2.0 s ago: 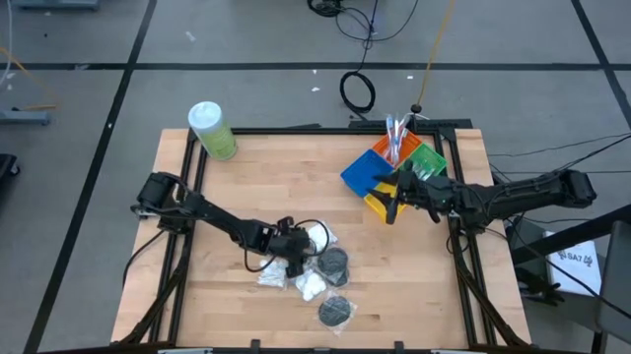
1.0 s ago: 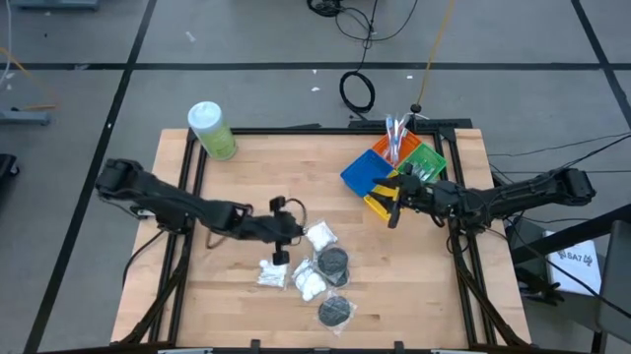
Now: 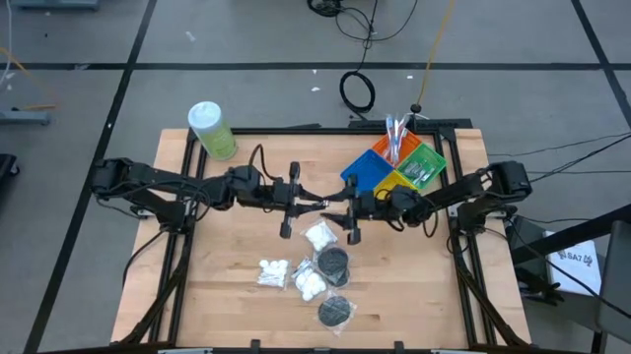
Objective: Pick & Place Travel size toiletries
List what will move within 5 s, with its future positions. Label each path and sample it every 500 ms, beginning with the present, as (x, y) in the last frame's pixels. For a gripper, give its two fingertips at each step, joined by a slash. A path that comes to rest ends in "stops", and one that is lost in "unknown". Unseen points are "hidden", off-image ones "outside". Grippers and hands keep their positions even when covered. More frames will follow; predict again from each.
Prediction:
small silver nail clipper: (325, 204) (325, 206) (319, 207) (308, 209) hidden hidden hidden (418, 172) stops
bag of white cotton balls: (274, 272) (274, 272) (274, 272) (274, 272) (274, 272) (274, 272) (274, 272) (274, 272) (274, 272) (265, 275) (261, 276)
bag of white cotton balls: (311, 284) (311, 284) (311, 284) (311, 284) (311, 284) (311, 284) (311, 284) (311, 284) (311, 285) (300, 278) (298, 280)
robot's left gripper: (327, 202)/(326, 205) (326, 205)/(326, 207) (326, 205)/(325, 210) (319, 185)/(323, 207) (280, 186)/(290, 203) (275, 184)/(285, 199) (275, 184)/(286, 199) (291, 225)/(295, 242) (302, 253)/(306, 270) (286, 242)/(293, 260) (274, 246)/(285, 261)
robot's right gripper: (321, 213)/(321, 199) (312, 213)/(312, 201) (311, 210)/(311, 207) (318, 198)/(318, 196) (398, 162)/(400, 161) (416, 171)/(419, 170) (411, 169)/(419, 166) (365, 186)/(369, 177) (358, 198)/(361, 189) (357, 204)/(359, 195) (357, 204)/(359, 194)

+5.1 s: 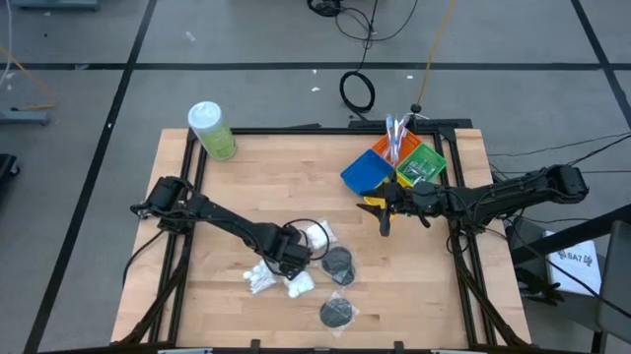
small silver nail clipper: hidden hidden hidden hidden hidden hidden (315, 205) (317, 197) (319, 190) stops
robot's left gripper: (273, 247)/(285, 261) (266, 236)/(278, 249) (260, 228)/(272, 241) (255, 230)/(266, 243) (260, 233)/(268, 246) (272, 239)/(273, 241) (291, 209)/(292, 211) (319, 196)/(319, 198) (317, 188)/(318, 190) stops
robot's right gripper: (357, 204)/(359, 194) (357, 204)/(359, 194) (357, 204)/(359, 194) (357, 210)/(357, 200) (357, 217)/(357, 207) (357, 217)/(357, 207) (355, 205)/(357, 196) (338, 200)/(341, 190) (325, 200)/(329, 187) stops

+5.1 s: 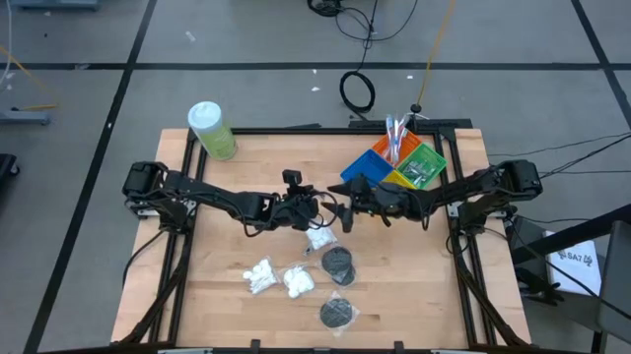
small silver nail clipper: (317, 188) (319, 190) (320, 191) (321, 192) hidden hidden hidden hidden hidden (418, 168) (418, 168)
robot's left gripper: (314, 187)/(314, 189) (315, 190)/(315, 192) (316, 189)/(317, 191) (320, 191)/(322, 199) (308, 201)/(312, 212) (304, 193)/(309, 201) (305, 195)/(309, 203) (307, 214)/(309, 222) (310, 251)/(312, 259) (311, 246)/(314, 254) (302, 247)/(302, 248)
robot's right gripper: (321, 202)/(326, 189) (319, 196)/(324, 185) (322, 195)/(324, 191) (326, 193)/(326, 193) (365, 171)/(365, 171) (418, 164)/(418, 164) (418, 166)/(422, 164) (391, 170)/(404, 162) (360, 177)/(369, 164) (359, 187)/(367, 173) (360, 193)/(366, 180)

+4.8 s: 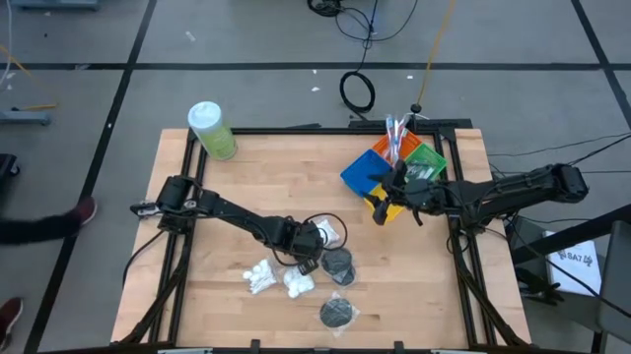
robot's left gripper: (301, 248)/(302, 249) (299, 243)/(299, 244) (284, 229)/(287, 244) (283, 230)/(285, 246) (285, 234)/(286, 236) (297, 205)/(297, 207) (319, 193)/(319, 195) (323, 192)/(323, 193) (326, 195)/(326, 197) (328, 194)/(328, 199) (325, 208)/(327, 222)
robot's right gripper: (360, 191)/(366, 177) (361, 196)/(368, 183) (361, 196)/(368, 183) (361, 197)/(367, 185) (361, 197)/(367, 185) (358, 197)/(364, 186) (337, 204)/(341, 192) (334, 205)/(337, 194) (334, 203)/(336, 196) (335, 203)/(335, 202) (359, 179)/(359, 178)

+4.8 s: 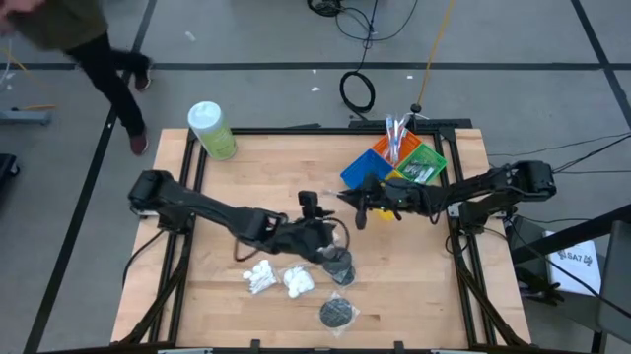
small silver nail clipper: (332, 194) hidden hidden hidden hidden hidden (423, 172) stops
robot's left gripper: (335, 209)/(336, 222) (316, 203)/(321, 216) (317, 197)/(322, 209) (316, 198)/(320, 210) (314, 205)/(317, 217) (313, 226)/(316, 238) (314, 233)/(316, 244) (316, 234)/(316, 245) (316, 237)/(316, 242) (317, 239)/(317, 240) (317, 233)/(317, 233)
robot's right gripper: (338, 195)/(338, 194) (405, 168)/(405, 167) (429, 170)/(430, 170) (421, 165)/(428, 162) (389, 168)/(400, 161) (359, 197)/(363, 185) (356, 203)/(359, 191) stops

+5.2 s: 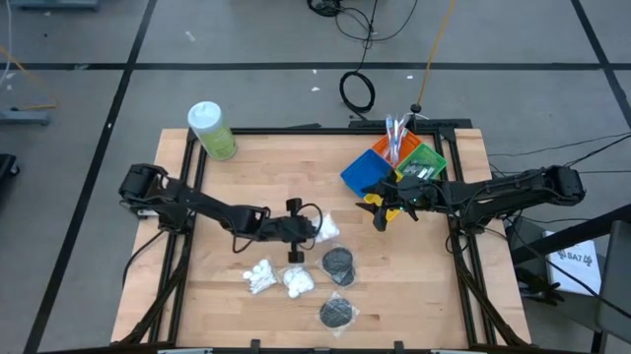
clear bag of white cotton: (323, 228) (325, 225) (329, 223) (331, 221) (329, 219) (329, 216) (328, 211) (327, 207) (326, 206) (329, 204) (347, 179)
robot's left gripper: (318, 230)/(318, 230) (319, 227)/(319, 227) (324, 226)/(324, 226) (324, 223)/(324, 223) (323, 221)/(323, 221) (323, 218)/(323, 218) (322, 208)/(322, 208) (318, 205)/(318, 205) (320, 205)/(320, 205) (324, 209)/(324, 210) (315, 210)/(316, 212)
robot's right gripper: (356, 203)/(360, 191) (356, 203)/(360, 191) (356, 203)/(360, 191) (356, 203)/(360, 191) (356, 203)/(360, 191) (354, 200)/(358, 189) (339, 207)/(342, 198) (339, 208)/(341, 196) (330, 210)/(330, 200) (331, 203)/(331, 202) (359, 171)/(360, 170)

